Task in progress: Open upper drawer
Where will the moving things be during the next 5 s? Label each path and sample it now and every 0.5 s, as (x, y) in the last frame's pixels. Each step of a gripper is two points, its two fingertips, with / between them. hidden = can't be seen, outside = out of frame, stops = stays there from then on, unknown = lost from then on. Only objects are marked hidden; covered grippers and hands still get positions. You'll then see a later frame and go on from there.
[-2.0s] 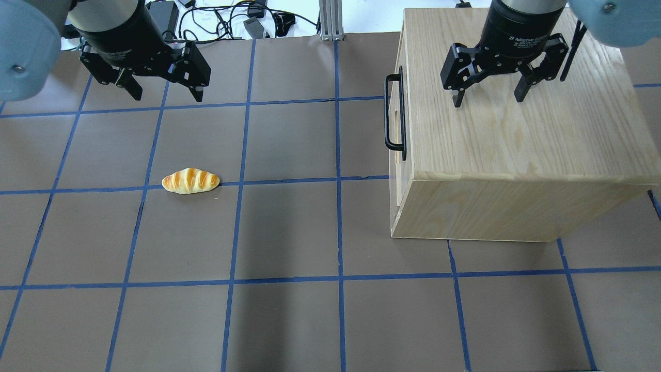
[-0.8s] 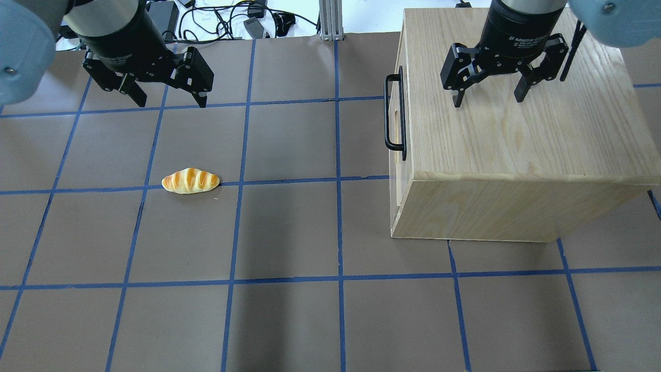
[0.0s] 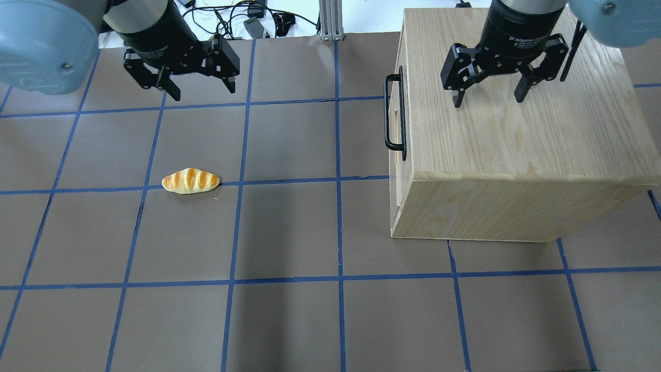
wooden upper drawer with black handle: (490, 112) (490, 112) (490, 112) (490, 112) (490, 112) (490, 112) (490, 112) (490, 112) (490, 112) (485, 112) (474, 112)
robot's left gripper: (180, 98)/(230, 90) (256, 91)/(298, 76) (309, 91)/(349, 72) (333, 100)/(374, 81) (340, 105)/(381, 88) (345, 107)/(386, 90) (346, 112)/(386, 95) (350, 114)/(391, 97) (349, 119)/(390, 103) (345, 124)/(386, 110) (333, 121)/(374, 112)

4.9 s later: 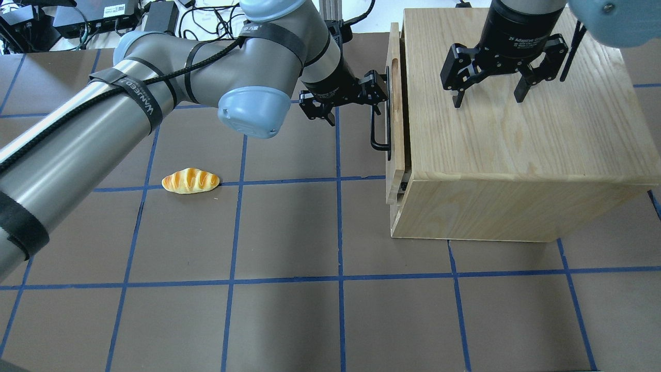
wooden upper drawer with black handle: (478, 112) (460, 112) (432, 112) (402, 112) (382, 112) (370, 112) (356, 112) stops
robot's left gripper: (335, 121)/(376, 111) (319, 117)/(359, 109) (290, 111)/(329, 103) (264, 110)/(302, 99) (245, 109)/(283, 97) (236, 109)/(273, 96) (222, 108)/(260, 95) (218, 105)/(256, 91) (191, 95)/(234, 83) (146, 88)/(198, 82) (135, 91)/(190, 87)

